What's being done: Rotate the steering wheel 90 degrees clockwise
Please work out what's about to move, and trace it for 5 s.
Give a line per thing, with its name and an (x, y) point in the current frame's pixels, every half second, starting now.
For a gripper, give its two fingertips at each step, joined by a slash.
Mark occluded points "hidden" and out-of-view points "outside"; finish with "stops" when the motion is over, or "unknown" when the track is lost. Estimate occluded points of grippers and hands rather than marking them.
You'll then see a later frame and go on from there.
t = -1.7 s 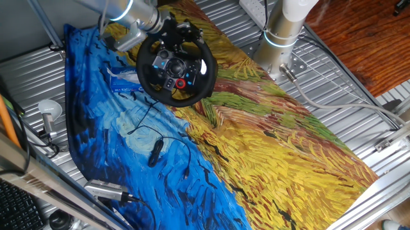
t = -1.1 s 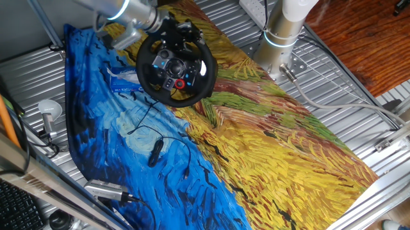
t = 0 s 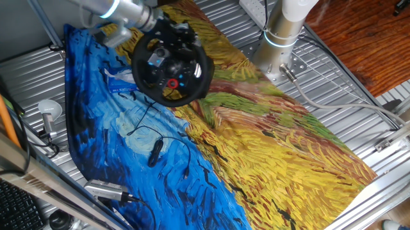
gripper: (197, 45)/(191, 48) (194, 45)/(189, 47) (201, 49)/(196, 51) (202, 48)/(192, 52) (202, 47)/(192, 50) (201, 47)/(189, 47) (200, 48)/(189, 46) (194, 49)/(188, 48) (187, 54)/(181, 54) (186, 61)/(180, 60) (188, 61)/(182, 61)

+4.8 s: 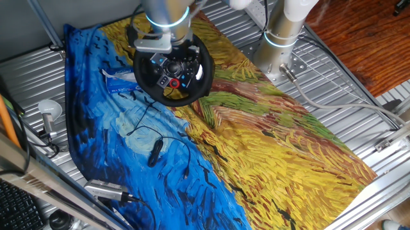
gripper: (186, 62)/(180, 62) (193, 59)/(186, 59) (206, 55)/(192, 55) (206, 59)/(190, 60) (206, 59)/(190, 60) (206, 61)/(195, 61) (205, 60)/(195, 60) (200, 58)/(189, 58) (198, 59)/(187, 58) (186, 57)/(175, 55) (182, 56)/(171, 54)

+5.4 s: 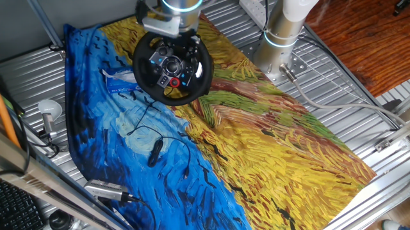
gripper: (185, 53)/(174, 51) (186, 53)/(175, 50) (186, 53)/(175, 50) (187, 52)/(176, 48) (185, 53)/(174, 49) (174, 56)/(163, 52) (173, 62)/(162, 58) (175, 62)/(165, 59) (174, 64)/(169, 63) (178, 64)/(169, 62) (179, 67)/(168, 65)

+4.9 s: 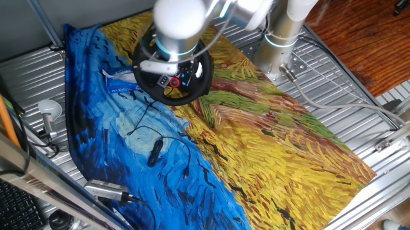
gripper: (179, 66)/(168, 65) (177, 68)/(170, 67) (177, 69)/(172, 69) (179, 74)/(174, 74) (179, 73)/(173, 74) (182, 72)/(171, 73) (182, 73)/(170, 73) (182, 73)/(170, 74) (182, 72)/(171, 73) (171, 77)/(160, 77) (155, 75)/(143, 76)

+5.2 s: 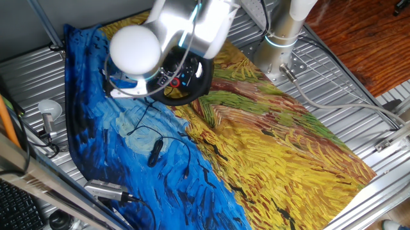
gripper: (151, 75)/(139, 76) (144, 76)/(133, 76) (143, 76)/(132, 77) (142, 76)/(132, 78) (141, 75)/(134, 77) (141, 76)/(134, 77) (142, 75)/(134, 77) (141, 75)/(134, 76) (141, 73)/(134, 74) stops

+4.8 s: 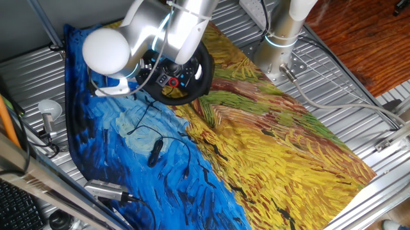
gripper: (141, 72)/(134, 73) (142, 71)/(135, 72) (142, 70)/(135, 71) (142, 68)/(134, 69) (142, 67)/(135, 66) (142, 64)/(135, 63) (142, 62)/(134, 61) (142, 61)/(135, 59) (141, 59)/(134, 57) stops

